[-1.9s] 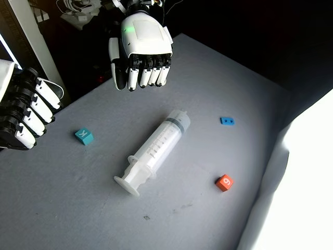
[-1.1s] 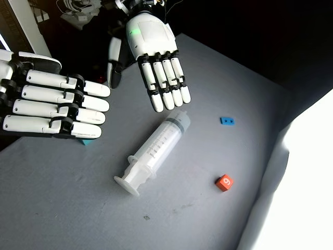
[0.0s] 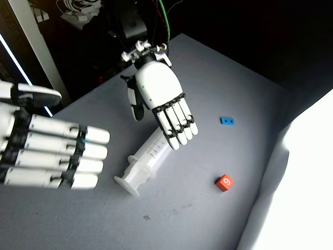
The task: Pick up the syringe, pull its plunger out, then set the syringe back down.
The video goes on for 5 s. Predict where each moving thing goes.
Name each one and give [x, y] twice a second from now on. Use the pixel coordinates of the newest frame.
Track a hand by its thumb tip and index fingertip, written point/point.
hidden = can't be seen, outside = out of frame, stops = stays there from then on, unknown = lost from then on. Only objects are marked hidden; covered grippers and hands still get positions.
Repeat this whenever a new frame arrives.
large translucent plastic syringe: [155, 151] [154, 150] [153, 148] [151, 147] [151, 146] [142, 142] [139, 131] [136, 127] [139, 128] [138, 129] [130, 130]
left robot hand: [61, 97]/[109, 137] [63, 105]/[109, 144] [63, 107]/[109, 146] [63, 109]/[108, 147] [64, 109]/[109, 148] [63, 110]/[108, 148] [74, 94]/[125, 142] [95, 142]/[149, 157] [103, 149]/[155, 164] [103, 151]/[148, 166] [91, 153]/[133, 169]
right robot hand: [138, 120]/[176, 149] [138, 127]/[175, 156] [141, 133]/[174, 161] [144, 138]/[174, 167] [144, 138]/[171, 155] [133, 134]/[160, 153] [133, 119]/[160, 142] [130, 115]/[158, 140] [133, 115]/[163, 140] [133, 115]/[162, 140] [127, 115]/[155, 141]

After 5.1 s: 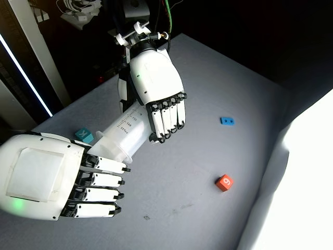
large translucent plastic syringe: [129, 130] [119, 134] [110, 139] [100, 145] [96, 149] [98, 149] [104, 150] [114, 149] [123, 150] [131, 149] [134, 147]
left robot hand: [88, 154]/[130, 170] [72, 162]/[109, 183] [56, 170]/[89, 196] [39, 179]/[70, 210] [30, 186]/[60, 219] [29, 187]/[59, 221] [35, 195]/[72, 225] [41, 174]/[84, 218] [26, 164]/[68, 221] [15, 157]/[56, 218] [16, 153]/[57, 212]
right robot hand: [125, 115]/[153, 142] [121, 114]/[148, 143] [116, 114]/[143, 145] [116, 114]/[143, 145] [118, 114]/[145, 144] [120, 114]/[147, 143] [124, 113]/[152, 141] [129, 113]/[158, 138] [135, 114]/[163, 137] [140, 116]/[166, 135] [140, 118]/[165, 134]

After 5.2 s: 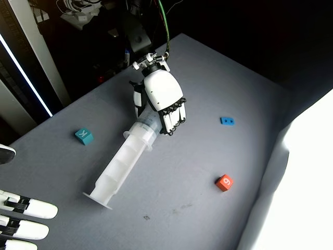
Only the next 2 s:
left robot hand: [16, 154]/[57, 211] [15, 157]/[58, 211] [14, 160]/[58, 210] [14, 162]/[59, 209] [15, 159]/[60, 205]
right robot hand: [139, 118]/[164, 133] [136, 119]/[166, 135] [134, 120]/[169, 137] [131, 118]/[170, 138] [125, 105]/[168, 130]

